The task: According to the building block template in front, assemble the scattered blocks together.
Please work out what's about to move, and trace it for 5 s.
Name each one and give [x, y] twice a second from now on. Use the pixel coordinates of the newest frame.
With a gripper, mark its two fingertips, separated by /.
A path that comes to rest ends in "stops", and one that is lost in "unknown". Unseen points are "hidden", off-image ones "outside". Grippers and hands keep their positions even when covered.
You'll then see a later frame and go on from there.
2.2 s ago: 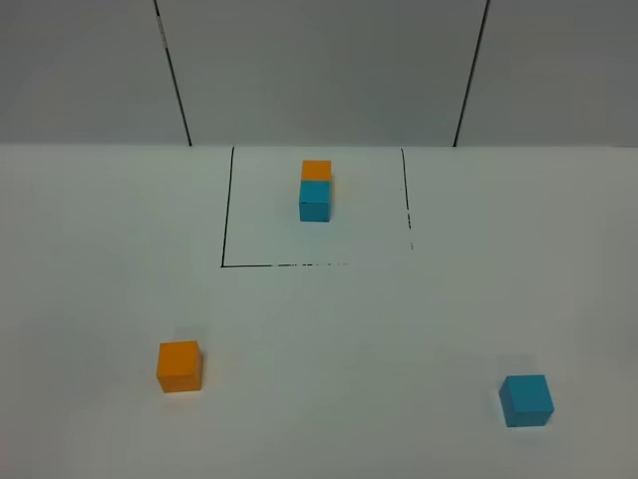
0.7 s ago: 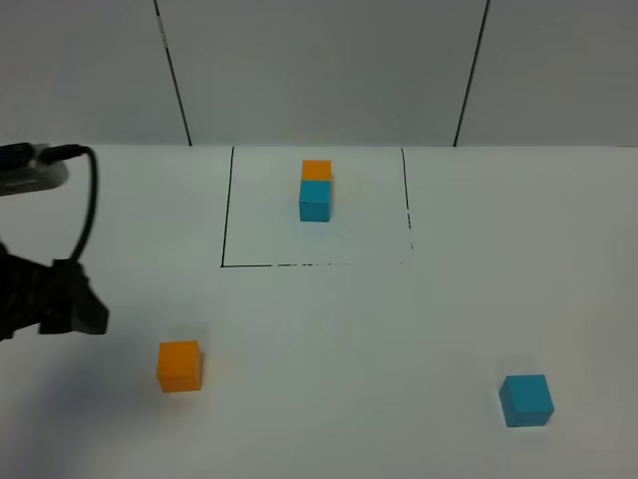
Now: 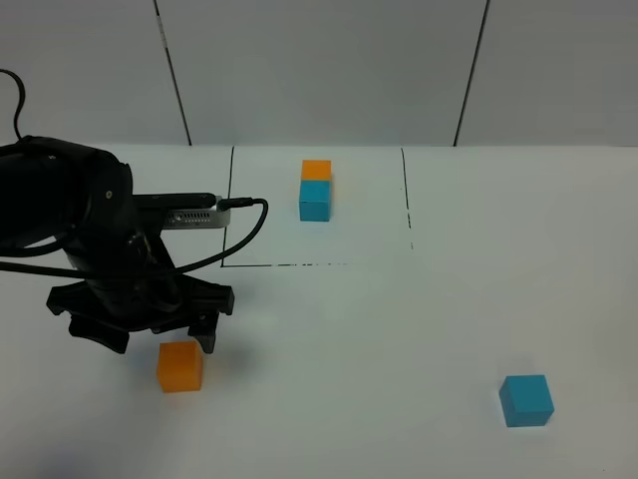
orange cube: [180, 366] [180, 366] [180, 366] [178, 366] [171, 366] [167, 368] [174, 337] [187, 287] [204, 260] [235, 284] [281, 296]
left gripper: [121, 351]/[209, 351] [108, 377]/[196, 373] [121, 386]/[204, 383] [132, 393]/[206, 391] [137, 393]/[193, 393] [141, 392]/[187, 398] [154, 357]/[181, 375] [173, 303]/[177, 336] [192, 273]/[181, 315] [221, 294]/[210, 336] [266, 300]/[259, 343]

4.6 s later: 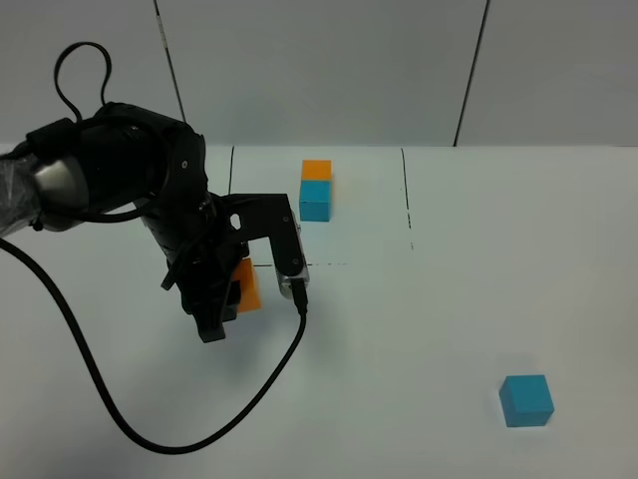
orange cube: [239, 286] [287, 297] [298, 315] [297, 326] stops
left gripper: [225, 296]/[214, 339] [271, 301]/[265, 343] [282, 314]/[278, 356] [283, 323]/[279, 366] [282, 311]/[277, 366] [280, 290]/[274, 356] [239, 238]/[228, 300] [70, 197]/[60, 249] outside outside outside

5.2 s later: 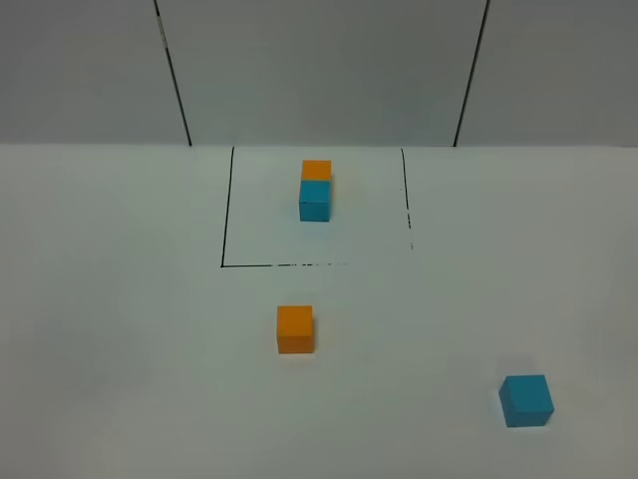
right gripper: outside outside outside outside outside [555, 403]/[636, 399] [496, 407]/[582, 399] [481, 419]/[568, 408] [482, 422]/[568, 411] [508, 412]/[560, 403] [469, 382]/[480, 348]

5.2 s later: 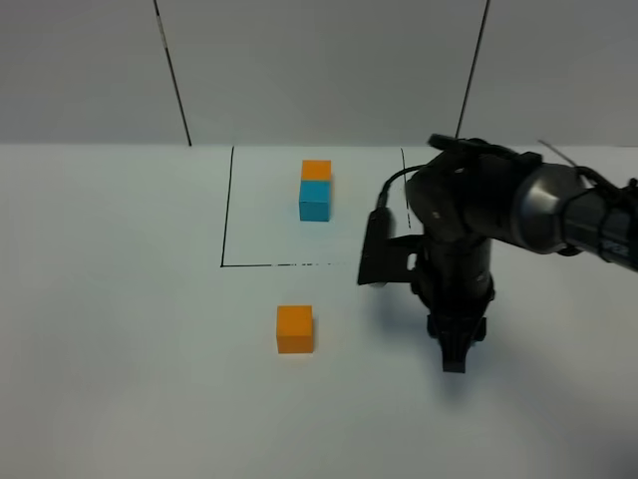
blue cube: hidden [371, 330] [340, 332] [330, 333] stops
right gripper: [454, 370]/[448, 325] [377, 366]/[373, 322] [343, 368]/[341, 323] [331, 372]/[330, 324] [325, 372]/[327, 324] [323, 368]/[329, 306] [353, 279]/[383, 226] [383, 191]/[438, 146] [500, 120]/[583, 95] outside outside

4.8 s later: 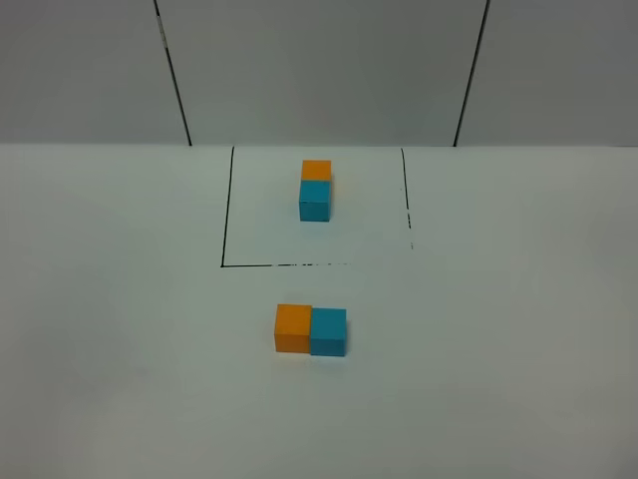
right gripper: outside outside outside outside outside outside outside [518, 391]/[565, 304] [423, 382]/[436, 302] [353, 372]/[358, 297] [323, 372]/[328, 299]

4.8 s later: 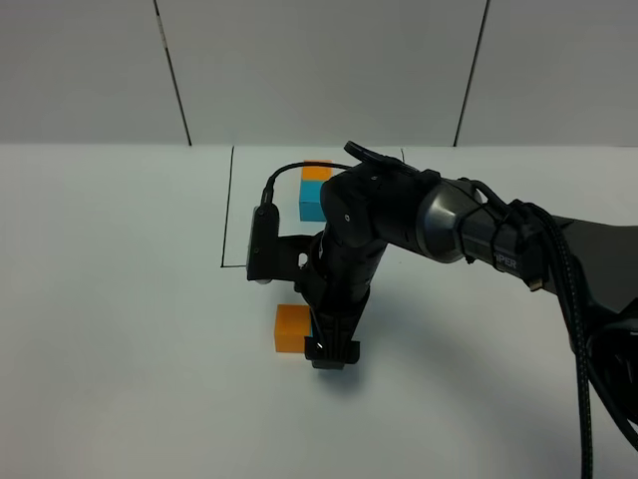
orange cube: [293, 328] [293, 328] [293, 328] hidden hidden hidden hidden hidden hidden [320, 307] [320, 307]
right gripper: [328, 367]/[333, 295] [312, 381]/[319, 306] [311, 381]/[316, 321] [311, 359]/[333, 319] [311, 337]/[351, 317] [313, 319]/[357, 318] [304, 319]/[348, 319] [306, 327]/[351, 326] [282, 303]/[355, 303] [266, 275]/[364, 276] outside

